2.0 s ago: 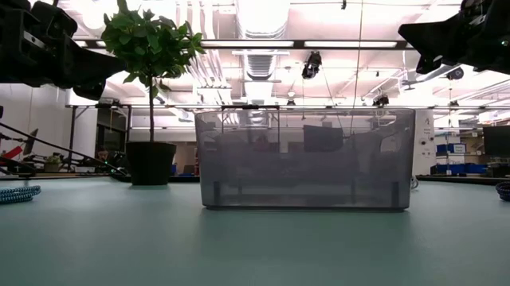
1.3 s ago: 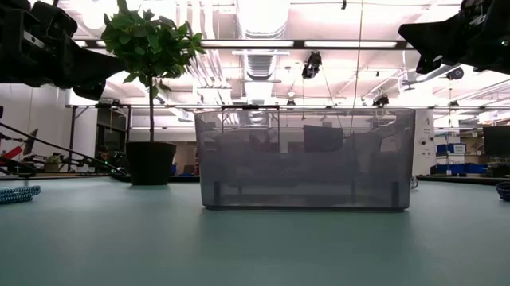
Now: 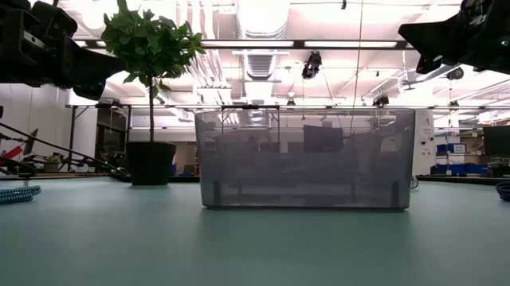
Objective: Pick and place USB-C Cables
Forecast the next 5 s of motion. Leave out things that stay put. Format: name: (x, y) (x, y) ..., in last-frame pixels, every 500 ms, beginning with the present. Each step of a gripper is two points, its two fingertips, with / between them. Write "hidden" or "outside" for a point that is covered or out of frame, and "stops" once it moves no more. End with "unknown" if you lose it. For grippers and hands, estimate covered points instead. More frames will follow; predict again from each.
robot's left gripper: (124, 71)/(124, 71) (124, 71)/(124, 71) (124, 71)/(124, 71) (124, 71)/(124, 71) (124, 71)/(124, 71) (124, 71)/(124, 71) outside outside outside (180, 29)/(180, 29) (177, 47)/(177, 47)
robot's right gripper: (401, 33)/(401, 33) (401, 33)/(401, 33) (401, 33)/(401, 33) (401, 33)/(401, 33) (401, 33)/(401, 33) (401, 33)/(401, 33) (402, 22)/(402, 22) (389, 5)/(389, 5) (347, 32)/(347, 32) (339, 85)/(339, 85) (349, 132)/(349, 132)

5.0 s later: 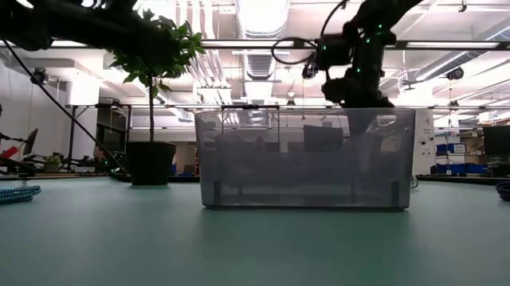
white coiled cable with red strap: (387, 182) (387, 182) (387, 182) (387, 182) (386, 182) (367, 136) (335, 59) (318, 39) (314, 65) (302, 118) (293, 165)
robot's left gripper: (177, 47)/(177, 47) (176, 64)/(176, 64) (181, 72)/(181, 72) (179, 68)/(179, 68) (179, 56)/(179, 56) (177, 20)/(177, 20) (173, 1)/(173, 1) stops
robot's right gripper: (349, 132)/(349, 132) (360, 144)/(362, 145) (367, 156)/(380, 159) (365, 172)/(378, 172) (368, 182)/(375, 182) (357, 142)/(358, 142) (325, 47)/(325, 49) (299, 34)/(300, 36) (301, 70)/(301, 73) (285, 128)/(285, 129) (280, 177)/(281, 176)

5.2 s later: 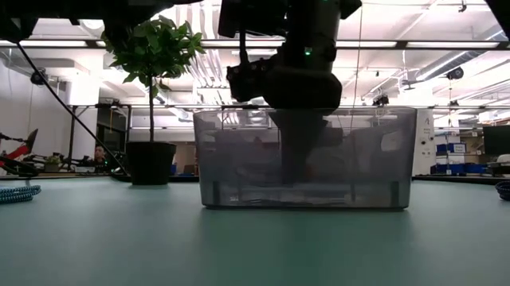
robot's right gripper: (276, 179)/(277, 178) (272, 177)/(274, 175) (272, 115)/(275, 117) (310, 28)/(309, 33) outside outside (333, 2)/(331, 6) (334, 21)/(332, 24) (334, 26)/(333, 28) (341, 10)/(339, 13) outside

